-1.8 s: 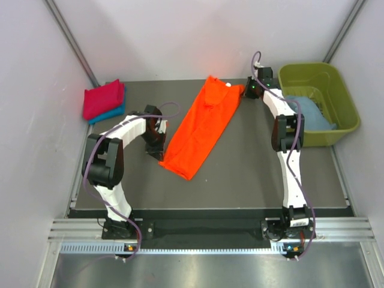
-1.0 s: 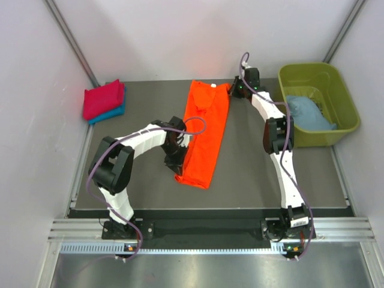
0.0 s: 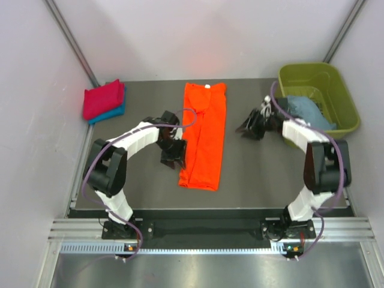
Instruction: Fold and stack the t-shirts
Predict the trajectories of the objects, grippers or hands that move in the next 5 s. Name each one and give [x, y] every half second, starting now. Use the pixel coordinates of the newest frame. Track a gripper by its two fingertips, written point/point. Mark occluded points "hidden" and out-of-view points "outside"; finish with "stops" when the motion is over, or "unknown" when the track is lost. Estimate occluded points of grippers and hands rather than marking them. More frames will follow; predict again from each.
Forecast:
orange t-shirt: [203, 137] [203, 137] [203, 137] [203, 137] [203, 137] [203, 135] [204, 128] [204, 119] stops
robot's left gripper: [176, 169]/[185, 169] [171, 180]/[180, 177] [172, 183]/[181, 179] [175, 181]/[183, 177] [178, 182]/[184, 179] [181, 181]/[181, 181] [186, 160]/[186, 160] [187, 130]/[187, 130] [187, 117]/[187, 117] [181, 113]/[188, 112] [174, 131]/[187, 125]
robot's right gripper: [236, 131]/[241, 136] [228, 181]/[233, 184] [216, 177]/[221, 181] [213, 179]/[217, 182] [215, 184]/[220, 187] [212, 180]/[212, 180] [222, 165]/[222, 165] [225, 134]/[225, 134] [216, 119]/[216, 119] [218, 115]/[225, 118] [209, 111]/[215, 114]

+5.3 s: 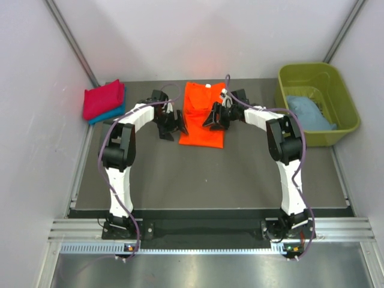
robot's left gripper: [175, 140]/[188, 134] [189, 144]/[191, 143] [190, 145]/[190, 145] [190, 143]/[190, 143] [191, 143]/[191, 143] [192, 144]/[192, 144] [190, 139]/[190, 139] [187, 142]/[187, 142] [183, 120]/[183, 120] [182, 110]/[182, 110] [173, 102]/[185, 101]
robot's right gripper: [204, 125]/[210, 129] [204, 123]/[210, 127] [218, 117]/[224, 121] [227, 145]/[233, 150] [224, 146]/[230, 152] [223, 147]/[224, 148] [226, 140]/[226, 140] [228, 134]/[228, 134] [216, 109]/[216, 109] [213, 99]/[213, 99] [210, 98]/[217, 101]

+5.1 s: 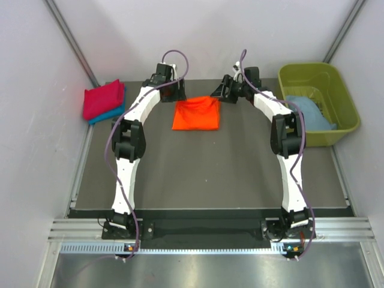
orange t-shirt: [197, 113] [197, 113] [197, 113] [197, 113] [197, 114] [196, 114] [194, 113] [181, 104] [146, 93] [124, 91] [110, 85]
robot's left gripper: [174, 101]/[186, 100] [193, 102]/[195, 102] [190, 106]/[190, 106] [179, 99]/[190, 97] [168, 105]/[179, 102] [176, 113]/[185, 108] [183, 113]/[183, 113] [171, 98]/[171, 98] [135, 85]/[135, 85] [113, 80]/[113, 80] [96, 74]/[96, 74]
robot's right gripper: [210, 96]/[218, 100] [201, 106]/[207, 110] [197, 113]/[202, 117] [197, 116]/[203, 120] [197, 117]/[203, 120] [197, 118]/[203, 122] [196, 119]/[202, 122] [205, 93]/[214, 94] [215, 90]/[225, 90] [217, 92]/[227, 94] [218, 93]/[228, 94]

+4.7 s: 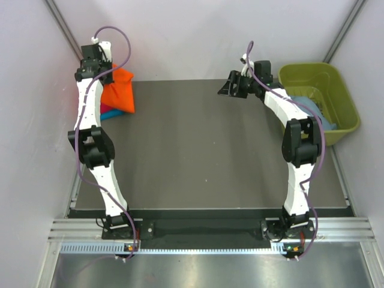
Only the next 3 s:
orange t-shirt: [117, 91] [107, 82] [106, 90] [103, 90] [101, 96] stops
robot's left gripper: [108, 79]/[108, 79] [93, 71]/[93, 71] [93, 84]/[93, 84] [89, 82]/[94, 83] [102, 62]/[119, 65] [136, 63]/[158, 65] [129, 77]/[152, 76]
robot's right gripper: [219, 93]/[228, 95] [218, 93]/[228, 95] [218, 96]/[228, 97] [218, 100]/[228, 101] [219, 100]/[231, 100] [247, 88]/[268, 88] [258, 93]/[281, 92]

